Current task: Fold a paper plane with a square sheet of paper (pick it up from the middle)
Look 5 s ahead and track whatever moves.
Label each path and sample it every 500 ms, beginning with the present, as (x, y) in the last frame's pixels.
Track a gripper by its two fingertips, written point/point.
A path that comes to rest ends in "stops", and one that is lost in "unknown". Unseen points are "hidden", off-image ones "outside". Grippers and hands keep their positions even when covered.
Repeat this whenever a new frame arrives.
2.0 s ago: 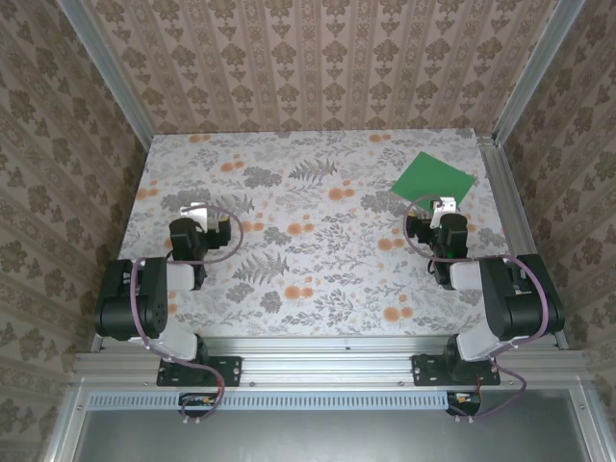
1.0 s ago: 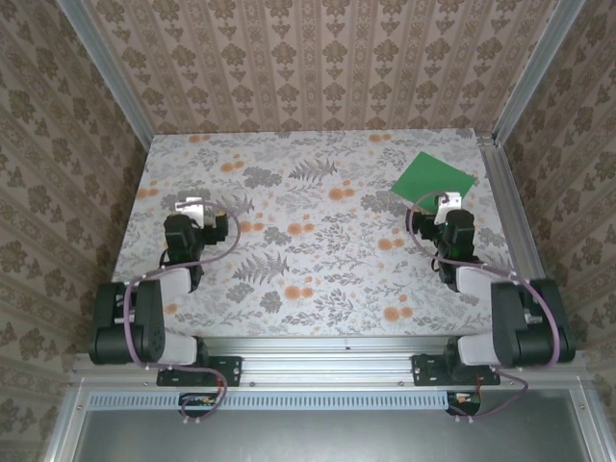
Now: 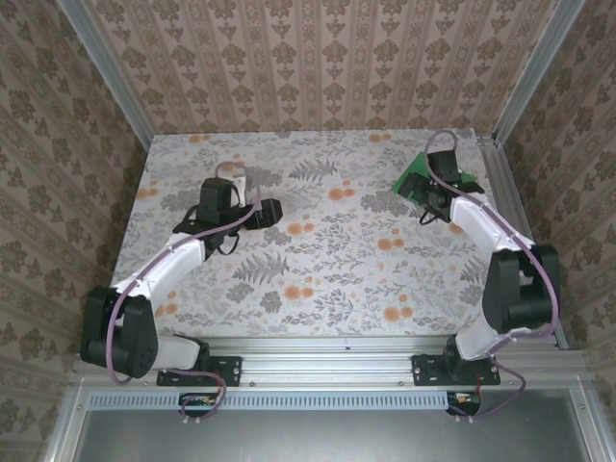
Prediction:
green square paper sheet: (433, 184) (433, 184) (433, 184) (433, 184) (433, 184) (433, 184) (433, 184) (420, 189) (394, 206) (359, 229) (324, 252)
robot's left gripper: (249, 212)/(277, 208) (283, 201)/(310, 196) (292, 202)/(318, 197) (291, 207)/(318, 203) (287, 216)/(314, 213) (287, 216)/(314, 213) (288, 217)/(315, 214) (291, 216)/(318, 214) (282, 217)/(309, 216) (251, 233)/(279, 230) (239, 253)/(266, 246)
robot's right gripper: (409, 189)/(438, 207) (410, 178)/(437, 196) (406, 184)/(431, 201) (405, 192)/(431, 206) (396, 195)/(423, 207) (409, 186)/(433, 204) (403, 184)/(425, 200) (394, 193)/(416, 204) (366, 224)/(391, 230) (312, 266)/(338, 264) (304, 260)/(333, 258)

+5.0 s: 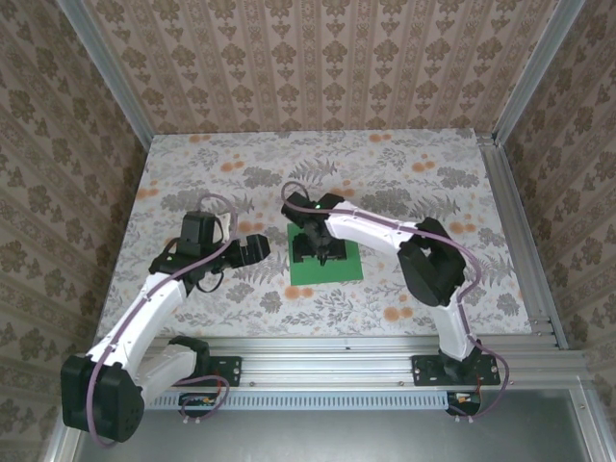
green square paper sheet: (324, 252) (324, 252) (324, 252) (322, 251) (322, 251) (322, 251) (322, 251) (322, 251) (320, 251) (311, 248) (298, 246)
robot's left gripper: (239, 253)/(266, 246) (240, 258)/(266, 251) (240, 259)/(266, 251) (241, 261)/(267, 253) (241, 264)/(267, 256) (241, 265)/(267, 256) (241, 265)/(267, 256) (241, 265)/(267, 257) (241, 266)/(268, 257) (242, 266)/(268, 258) (231, 251)/(257, 243)
robot's right gripper: (304, 259)/(333, 258) (312, 244)/(341, 244) (312, 251)/(339, 250) (310, 253)/(333, 252) (310, 253)/(330, 252) (308, 246)/(334, 243) (308, 248)/(335, 244) (308, 249)/(331, 247) (308, 248)/(327, 246) (311, 247)/(318, 246) (284, 225)/(288, 225)

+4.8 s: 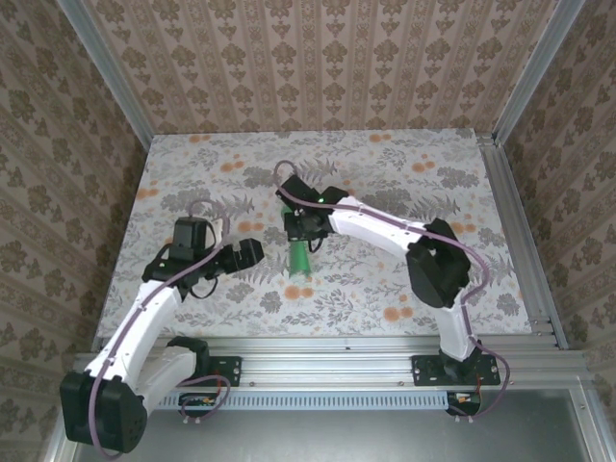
green square paper sheet: (299, 243) (295, 251) (301, 258) stops
robot's left gripper: (234, 260)/(260, 251) (239, 253)/(263, 244) (262, 258)/(282, 251) (281, 260)/(295, 256) (290, 263)/(299, 261) (293, 268)/(299, 266) (294, 268)/(300, 267) (295, 267)/(300, 266) (295, 267)/(301, 266) (293, 261)/(301, 260) (283, 271)/(294, 269)
robot's right gripper: (295, 233)/(300, 233) (295, 241)/(299, 243) (307, 251)/(312, 254) (313, 258)/(318, 260) (312, 258)/(319, 261) (312, 258)/(319, 261) (309, 258)/(319, 261) (316, 259)/(329, 262) (316, 261)/(327, 264) stops

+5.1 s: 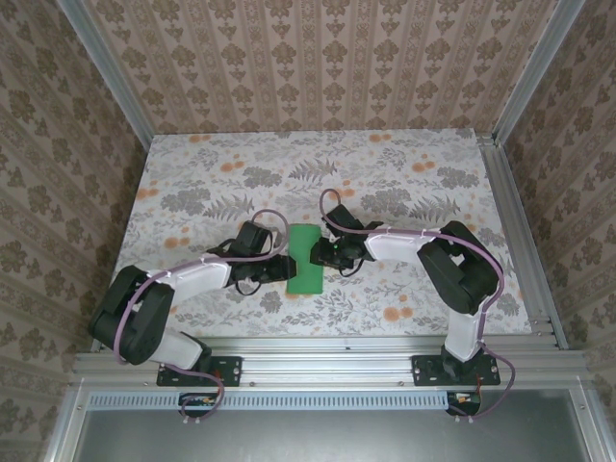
green square paper sheet: (305, 259) (303, 258) (301, 258) (299, 257) (297, 256) (291, 255) (289, 255) (289, 255) (310, 258) (326, 255) (337, 253)
robot's left gripper: (282, 273)/(294, 271) (284, 273)/(296, 271) (287, 274)/(294, 273) (285, 274)/(287, 273) (281, 271)/(283, 271) (276, 270)/(278, 270) (273, 272)/(275, 271) (275, 272)/(277, 272) (296, 277)/(298, 276) (313, 273)/(315, 273) (320, 266)/(322, 266)
robot's right gripper: (313, 261)/(323, 264) (310, 260)/(321, 264) (308, 261)/(318, 264) (308, 261)/(319, 264) (310, 262)/(322, 264) (303, 255)/(314, 259) (296, 257)/(307, 261) (289, 260)/(297, 263) (309, 264)/(316, 267) (334, 269)/(344, 272) (340, 262)/(353, 265)

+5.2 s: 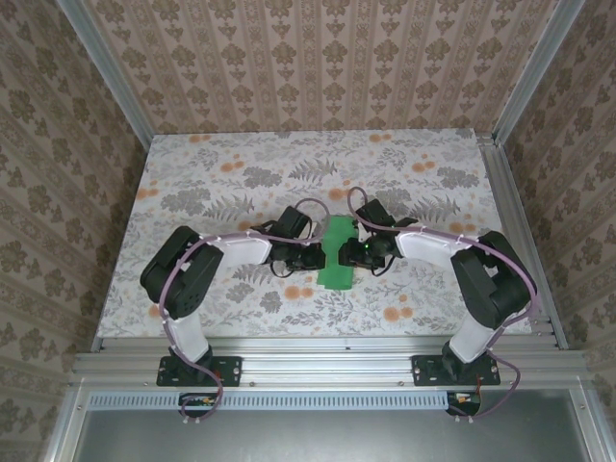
robot's left gripper: (321, 265)/(323, 265) (321, 266)/(325, 266) (320, 262)/(327, 261) (315, 252)/(323, 251) (314, 252)/(321, 252) (320, 255)/(325, 254) (321, 258)/(326, 258) (320, 259)/(325, 258) (320, 263)/(324, 263) (324, 272)/(327, 272) (324, 279)/(327, 279)
robot's right gripper: (341, 262)/(354, 264) (345, 264)/(356, 266) (348, 264)/(357, 266) (344, 268)/(351, 270) (342, 269)/(348, 270) (343, 273)/(349, 274) stops

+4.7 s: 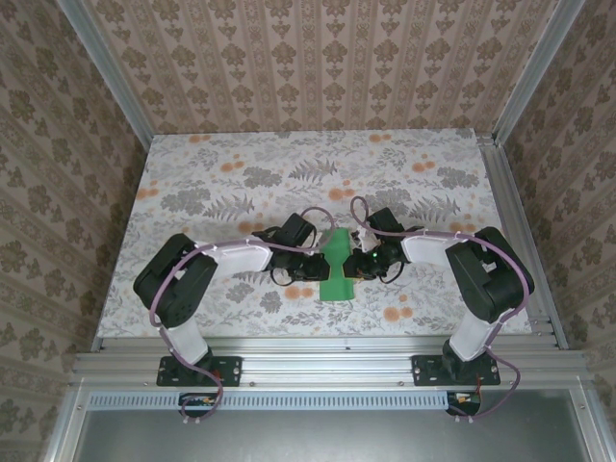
robot's right gripper: (343, 276)/(347, 276) (343, 276)/(347, 276) (342, 276)/(349, 277) (349, 268)/(356, 269) (341, 277)/(345, 278) (347, 280)/(350, 281) (345, 276)/(348, 276) (347, 290)/(349, 290) (353, 296)/(355, 297) (348, 275)/(350, 275) (351, 271)/(352, 271)

